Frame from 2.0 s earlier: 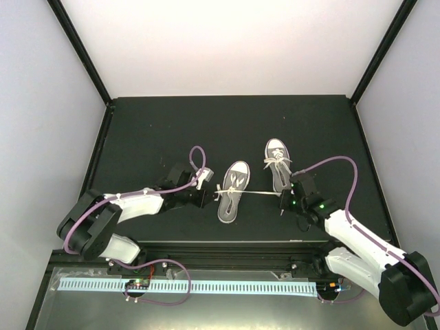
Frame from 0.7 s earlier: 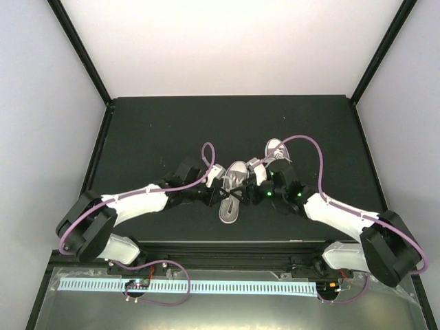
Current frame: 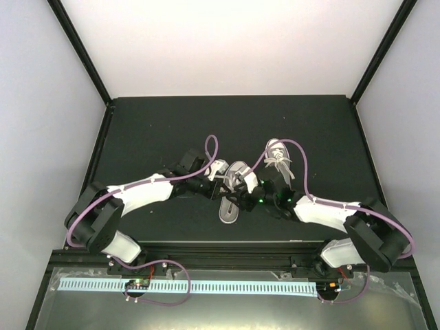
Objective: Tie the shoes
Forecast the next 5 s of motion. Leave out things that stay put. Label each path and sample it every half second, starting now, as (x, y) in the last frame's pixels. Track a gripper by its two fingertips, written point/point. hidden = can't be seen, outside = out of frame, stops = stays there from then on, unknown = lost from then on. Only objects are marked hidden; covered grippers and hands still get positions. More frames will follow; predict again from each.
left gripper: (232, 190)/(230, 193) (232, 189)/(230, 192) (232, 186)/(231, 190) (232, 186)/(230, 190) (225, 184)/(222, 191) (215, 182)/(211, 191) (214, 177)/(209, 186) (215, 192)/(211, 199) (225, 210)/(223, 214) (233, 210)/(231, 214) (226, 196)/(225, 199)
right gripper: (227, 195)/(226, 197) (224, 195)/(224, 198) (223, 198)/(223, 201) (225, 191)/(225, 195) (226, 189)/(225, 192) (226, 188)/(225, 192) (226, 188)/(225, 191) stops

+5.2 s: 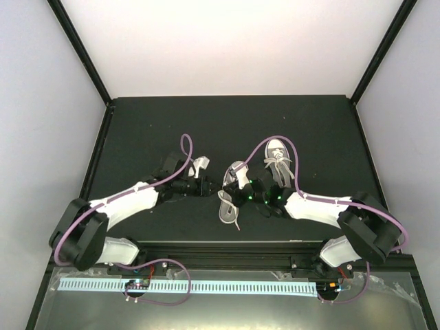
left gripper: (221, 186)/(220, 190) (224, 184)/(223, 188) (227, 182)/(226, 185) (227, 181)/(226, 185) (227, 181)/(226, 185) (227, 183)/(225, 186) (227, 190)/(225, 193) (224, 199)/(223, 202) (223, 196)/(222, 200) (222, 191)/(221, 195) (221, 190)/(220, 195)
right gripper: (223, 186)/(223, 190) (222, 189)/(222, 193) (222, 191)/(221, 195) (225, 196)/(225, 200) (230, 201)/(229, 204) (234, 201)/(233, 204) (236, 185)/(234, 188) (231, 188)/(230, 192) stops

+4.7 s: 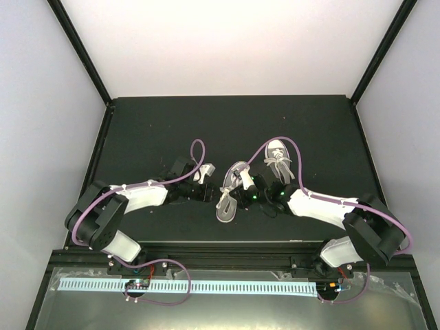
left gripper: (221, 191)/(220, 196) (221, 189)/(219, 195) (223, 186)/(221, 191) (222, 188)/(221, 193) (223, 192)/(221, 197) (223, 194)/(221, 198) (223, 186)/(221, 190) (224, 184)/(222, 188) stops

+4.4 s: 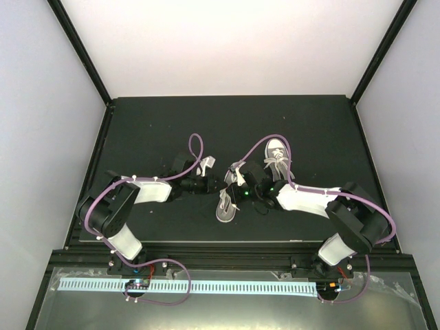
right gripper: (226, 189)/(226, 192) (226, 189)/(226, 192) (227, 188)/(227, 192) (219, 191)/(220, 195) (203, 193)/(204, 197) (194, 194)/(196, 199) (200, 195)/(202, 199) (210, 195)/(212, 201) (220, 198)/(221, 206) (230, 200)/(231, 212) (232, 197)/(234, 211)

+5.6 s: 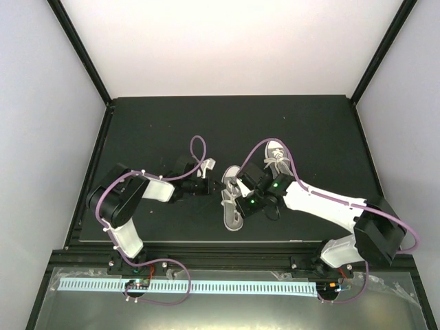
left gripper: (226, 186)/(225, 188) (227, 185)/(225, 188) (226, 184)/(224, 188) (226, 184)/(224, 187) (228, 183)/(227, 186) (226, 194)/(225, 197) stops
right gripper: (236, 200)/(240, 215) (239, 206)/(239, 215) (236, 201)/(236, 206) (237, 197)/(237, 201) (243, 195)/(243, 199) (255, 196)/(256, 201) (252, 196)/(253, 206) (246, 199)/(247, 211) (240, 202)/(241, 216) (238, 203)/(240, 218) (243, 205)/(245, 219)

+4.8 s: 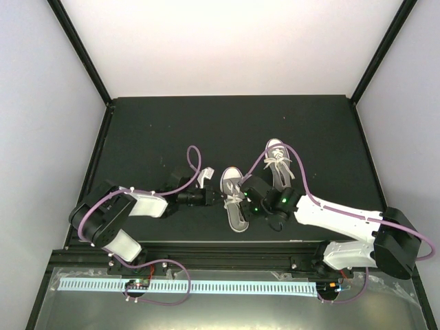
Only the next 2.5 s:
left gripper: (228, 195)/(226, 199) (226, 193)/(224, 197) (224, 192)/(223, 195) (221, 183)/(220, 187) (204, 159)/(204, 164) (140, 142)/(142, 151)
right gripper: (241, 203)/(243, 218) (247, 208)/(250, 221) (248, 209)/(250, 223) (246, 207)/(248, 219) (254, 177)/(255, 187) (303, 144)/(301, 156)

